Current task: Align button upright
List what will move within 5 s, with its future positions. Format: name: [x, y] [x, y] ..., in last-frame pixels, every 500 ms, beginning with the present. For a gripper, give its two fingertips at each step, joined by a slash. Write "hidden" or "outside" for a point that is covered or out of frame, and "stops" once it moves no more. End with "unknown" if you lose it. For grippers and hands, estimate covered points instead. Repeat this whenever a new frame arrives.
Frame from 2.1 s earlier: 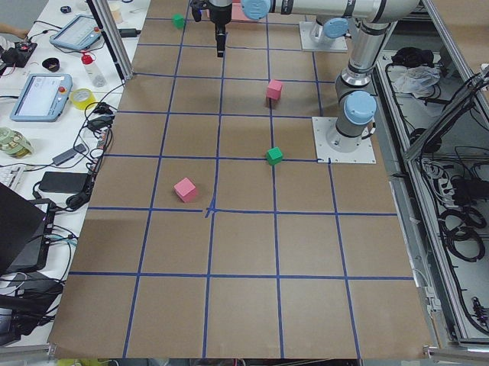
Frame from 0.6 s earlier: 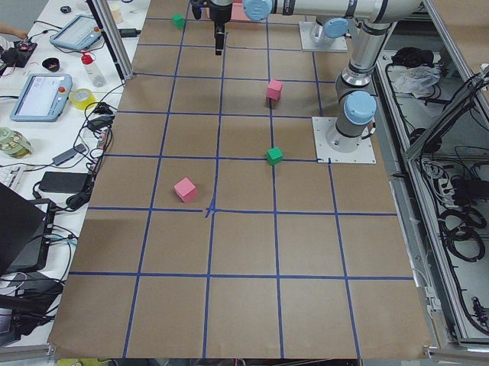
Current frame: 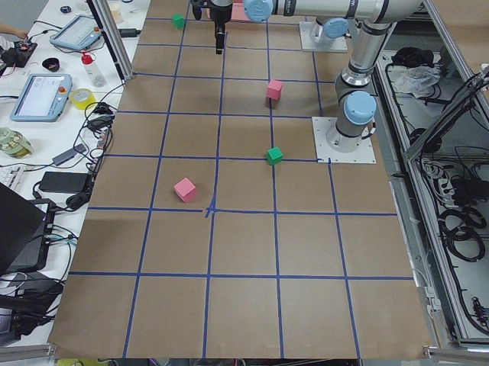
robot's right gripper: outside outside outside outside outside [228, 0]/outside [233, 8]/outside [237, 10]/[238, 2] [238, 12]/[240, 3] [239, 11]/[240, 7] [238, 1]/outside

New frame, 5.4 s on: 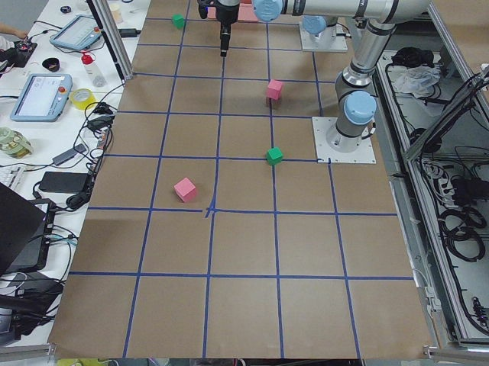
yellow-capped push button: hidden hidden hidden [199, 55] [200, 63] [201, 74] [202, 77] stops
robot's left gripper: [223, 57]/[224, 42] [223, 57]/[224, 42] [223, 57]/[224, 42] [223, 57]/[224, 42] [223, 57]/[224, 42] [223, 57]/[224, 42] [223, 57]/[224, 42] [223, 58]/[223, 43] [221, 63]/[222, 48] [214, 68]/[215, 53] [213, 74]/[215, 59]
robot's right gripper: outside outside [214, 20]/[216, 16] [207, 55]/[210, 51] [204, 77]/[207, 73] [207, 83]/[210, 79] [210, 83]/[214, 77] [213, 68]/[217, 58] [219, 38]/[224, 27] [228, 17]/[229, 6] [230, 6]/outside

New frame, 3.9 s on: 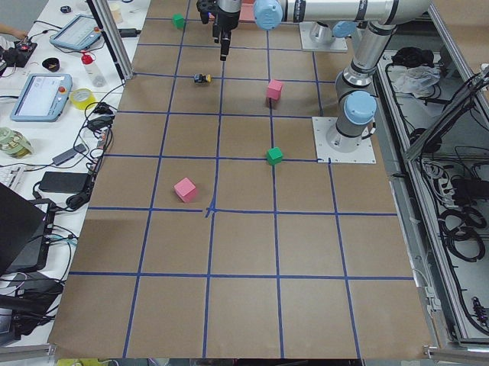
robot's left gripper: [223, 61]/[224, 45] [215, 67]/[216, 52] [213, 72]/[214, 58] [215, 80]/[216, 67] [210, 82]/[211, 69] [206, 81]/[208, 68] [205, 81]/[207, 69] [205, 83]/[207, 72] [206, 85]/[207, 75] [203, 81]/[204, 76] [199, 76]/[199, 69]
robot's right gripper: [217, 46]/[221, 36] [226, 20]/[228, 9] [229, 8]/outside outside outside outside stops

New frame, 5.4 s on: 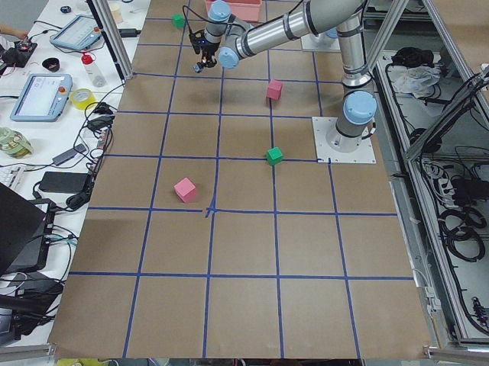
yellow-capped push button: [200, 66] hidden hidden hidden hidden hidden hidden hidden hidden [222, 71] [222, 71]
robot's left gripper: [206, 68]/[204, 61] [222, 59]/[216, 55] [225, 61]/[219, 57] [227, 64]/[221, 60] [228, 67]/[222, 63] [228, 70]/[222, 65] [222, 68]/[209, 57] [208, 59]/[195, 44] [222, 48]/[211, 31] [235, 50]/[233, 32] [227, 54]/[232, 40]

